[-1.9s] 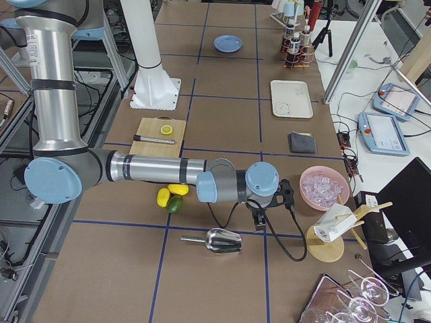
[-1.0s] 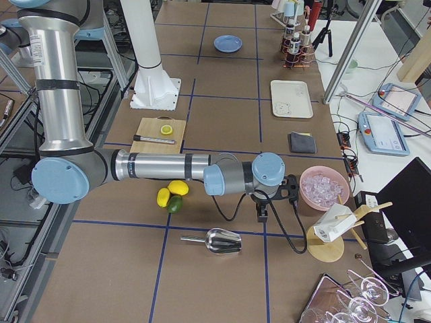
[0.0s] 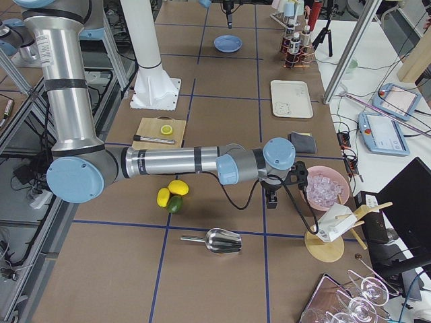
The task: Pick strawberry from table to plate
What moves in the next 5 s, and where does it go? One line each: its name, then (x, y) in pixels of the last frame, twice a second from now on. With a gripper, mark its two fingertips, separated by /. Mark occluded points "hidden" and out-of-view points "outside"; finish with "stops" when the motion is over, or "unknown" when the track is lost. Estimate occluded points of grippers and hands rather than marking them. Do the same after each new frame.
blue plate: (228, 44) (228, 44) (228, 44) (228, 43) (236, 39) (244, 34) (244, 43) (237, 65) (230, 85) (228, 90) (225, 95)
robot's left gripper: (228, 24)/(229, 28) (226, 31)/(228, 35) (226, 34)/(227, 38) (226, 36)/(227, 38) (226, 35)/(226, 35) (235, 23)/(235, 23) (242, 34)/(242, 34) (230, 61)/(230, 62) (221, 77)/(222, 77) (218, 83)/(218, 83) (217, 78)/(222, 82)
robot's right gripper: (267, 180)/(269, 202) (268, 178)/(270, 201) (269, 177)/(271, 200) (269, 177)/(272, 200) (269, 177)/(272, 200) (269, 175)/(271, 198) (266, 166)/(267, 186) (260, 158)/(259, 177) (251, 147)/(249, 164) (247, 144)/(246, 162) (240, 153)/(239, 169)

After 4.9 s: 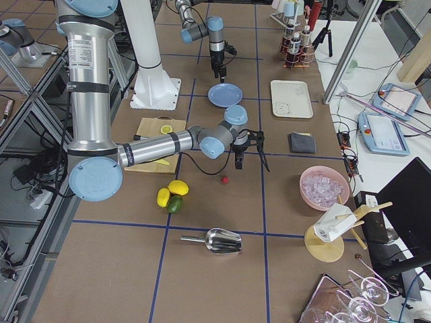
red strawberry: (225, 180) (225, 180) (225, 180) (226, 177) (230, 170) (233, 162) hidden hidden hidden (224, 95) (224, 95)
robot's left gripper: (217, 79)/(221, 82) (218, 75)/(225, 80) (218, 75)/(225, 80) (218, 75)/(225, 79) (219, 74)/(226, 79) (224, 70)/(230, 74) (234, 55)/(239, 61) (244, 40)/(246, 47) (249, 28)/(249, 35) (249, 26)/(249, 33) (249, 22)/(249, 30)
robot's right gripper: (241, 151)/(240, 168) (233, 163)/(231, 179) (228, 167)/(227, 183) (227, 170)/(226, 184) (226, 176)/(226, 182) (232, 164)/(232, 170) (240, 125)/(240, 131) (234, 97)/(234, 101) (228, 92)/(228, 96) (225, 93)/(225, 97) (228, 84)/(227, 95)

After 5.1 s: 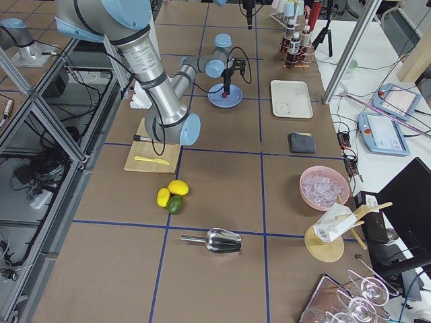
robot's left gripper: (250, 21)/(249, 28) (253, 6)/(251, 14) outside/(246, 2) outside outside stops
robot's right gripper: (229, 83)/(228, 94) (237, 85)/(238, 96) (247, 116)/(251, 130) (251, 157)/(257, 176) (254, 189)/(258, 212) (243, 210)/(246, 235) (243, 218)/(246, 244) stops

